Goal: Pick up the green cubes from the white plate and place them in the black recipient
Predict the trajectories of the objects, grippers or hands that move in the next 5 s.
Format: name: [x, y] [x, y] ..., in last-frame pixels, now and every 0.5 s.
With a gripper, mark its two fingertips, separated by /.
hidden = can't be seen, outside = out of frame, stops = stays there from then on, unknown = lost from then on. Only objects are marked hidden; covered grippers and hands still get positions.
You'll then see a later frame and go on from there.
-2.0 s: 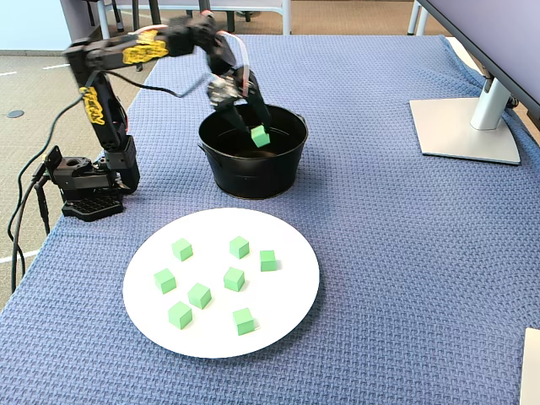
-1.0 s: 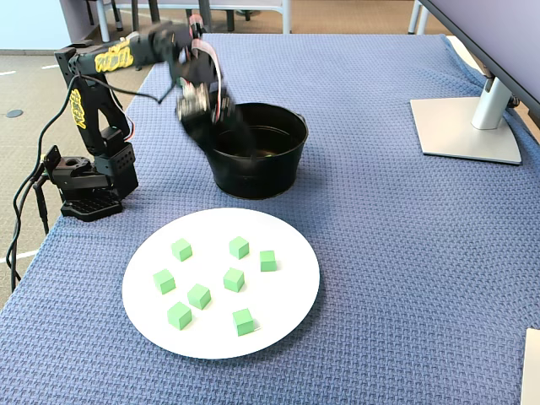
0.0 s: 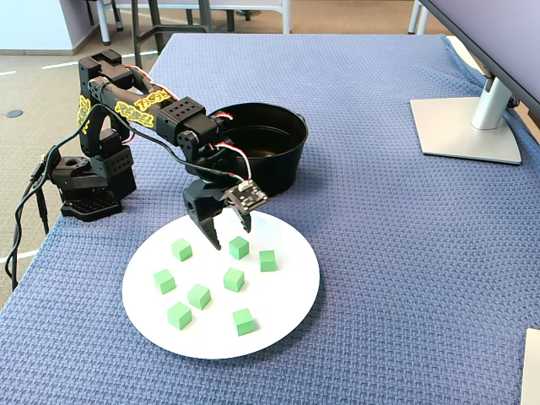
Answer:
green cube: [239, 247] [239, 247] [239, 226] [240, 139] [246, 120] hidden [251, 159] hidden hidden hidden [251, 159]
green cube: [267, 261] [267, 261] [267, 261] [267, 261] [267, 261] [267, 261] [267, 261] [267, 261] [267, 260] [259, 225] [261, 148]
gripper: [223, 252]/[241, 242] [233, 255]/[245, 248] [236, 243]/[239, 242] [237, 136]/[239, 134] [243, 126]/[253, 117] [254, 145]/[269, 137] [235, 242]/[248, 243] [247, 268]/[266, 267] [263, 264]/[278, 262] [265, 246]/[268, 246] [263, 133]/[266, 132]

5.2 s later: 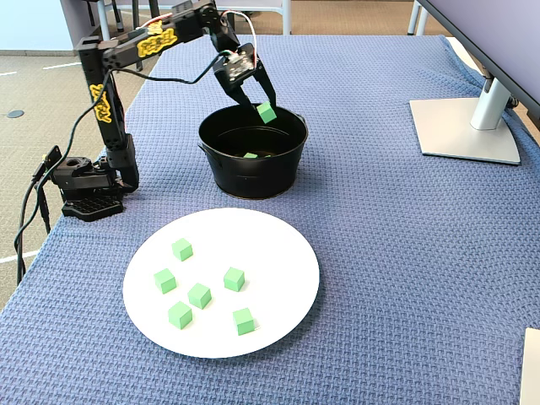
green cube: [266, 112] [258, 138] [253, 154] stops
green cube: [234, 279] [234, 279] [234, 279] [234, 279] [234, 279] [228, 263] [244, 219] [266, 169] hidden hidden hidden
gripper: [264, 114]/[267, 112] [266, 123]/[284, 113] [238, 219]/[256, 218] [214, 273]/[229, 279] [219, 283]/[231, 288] [221, 278]/[224, 279] [242, 157]/[245, 156] [254, 127]/[263, 124] [249, 127]/[266, 119] [201, 204]/[219, 194] [176, 242]/[202, 229]

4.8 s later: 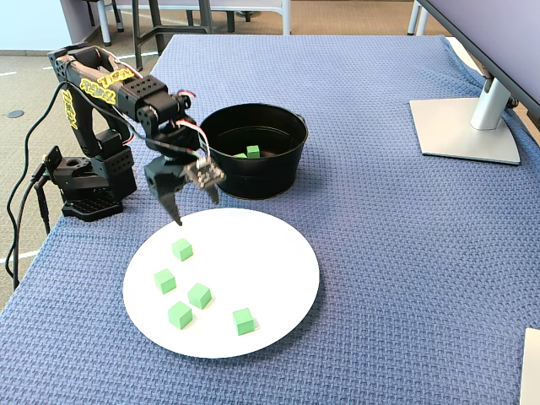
green cube: [182, 249] [185, 252] [185, 252] [185, 252] [185, 252] [185, 252] [185, 252] [185, 252] [183, 247] [219, 201] [262, 134]
gripper: [185, 226]/[210, 213] [175, 254]/[201, 240] [175, 263]/[199, 251] [175, 264]/[195, 251] [173, 258]/[191, 242] [173, 257]/[189, 241] [176, 261]/[192, 244] [179, 266]/[192, 251] [179, 267]/[181, 265] [202, 216]/[205, 215] [267, 127]/[270, 125]

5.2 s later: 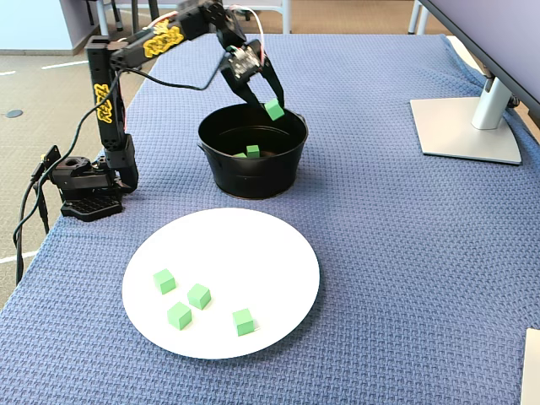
green cube: [273, 109] [268, 149] stops
green cube: [165, 281] [165, 281] [165, 281] [165, 281] [165, 281] [165, 281] [168, 277] [188, 219] [241, 146] [260, 146] [265, 155]
gripper: [272, 114]/[275, 112] [273, 119]/[290, 108] [225, 190]/[245, 184] [171, 251]/[192, 241] [148, 260]/[173, 248] [147, 285]/[172, 272] [150, 299]/[155, 296] [179, 238]/[182, 237] [241, 145]/[244, 144] [259, 131]/[277, 120] [228, 193]/[259, 186]

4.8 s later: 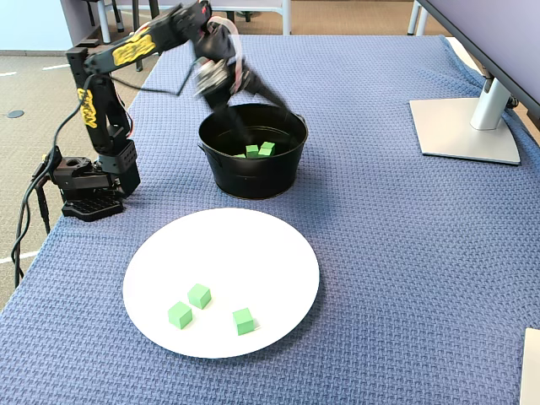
green cube: [199, 295] [199, 295] [199, 295] [196, 294] [201, 261] [229, 157] [241, 127] [235, 153] stops
gripper: [256, 140]/[284, 126] [195, 259]/[215, 264] [187, 283]/[200, 294] [192, 298]/[203, 306] [192, 275]/[194, 276] [246, 137]/[249, 136] [249, 118]/[266, 110] [231, 182]/[247, 181] [167, 280]/[179, 295] [166, 307]/[177, 321] [185, 302]/[199, 310]

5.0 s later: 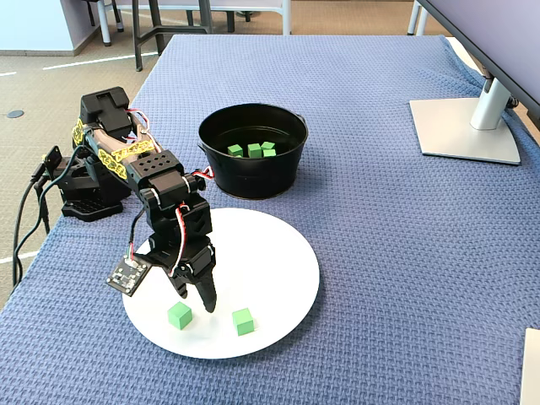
green cube: [180, 316] [179, 315] [177, 314] [175, 313] [174, 302] [209, 219] [248, 143] hidden hidden hidden hidden
gripper: [185, 302]/[199, 310] [179, 304]/[193, 312] [172, 307]/[182, 313] [171, 305]/[182, 312] [171, 304]/[173, 306] [199, 218]/[201, 218] [255, 124]/[258, 123] [260, 117]/[279, 108] [227, 243]/[250, 241] [210, 307]/[236, 302] [220, 320]/[245, 311]

